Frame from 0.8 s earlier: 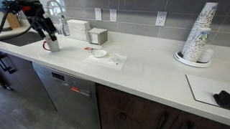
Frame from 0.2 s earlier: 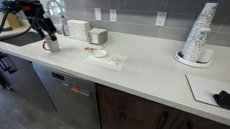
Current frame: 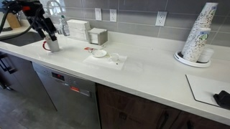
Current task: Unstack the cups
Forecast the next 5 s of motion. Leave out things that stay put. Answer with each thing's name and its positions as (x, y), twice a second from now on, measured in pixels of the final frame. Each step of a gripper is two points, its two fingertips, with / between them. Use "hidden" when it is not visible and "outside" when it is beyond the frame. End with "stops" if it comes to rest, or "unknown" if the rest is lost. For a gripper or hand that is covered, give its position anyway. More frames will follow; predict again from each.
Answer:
patterned paper cup: (50, 38) (50, 38) (50, 38) (50, 38) (50, 38) (50, 38) (50, 38) (50, 38) (50, 38) (49, 34) (49, 20)
gripper: (55, 40)/(45, 38) (55, 40)/(45, 38) (49, 27)/(38, 26) (38, 18)/(27, 17) (44, 25)/(35, 25) (47, 24)/(36, 24) (51, 32)/(40, 30) (53, 34)/(45, 32) (52, 35)/(50, 35) (50, 30)/(50, 30) (49, 13)/(48, 13)

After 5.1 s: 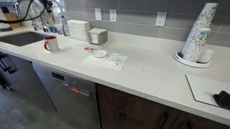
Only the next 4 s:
patterned paper cup: (49, 18) (58, 22) (67, 26) (74, 31) (75, 38) (76, 41) (78, 43) stops
gripper: (50, 12)/(50, 12) (67, 17)/(67, 17) (69, 18)/(68, 17) (75, 27)/(75, 27) (77, 35)/(77, 35) (79, 37)/(78, 37) (80, 39)/(79, 39) (80, 34)/(77, 32) (73, 23)/(64, 19)

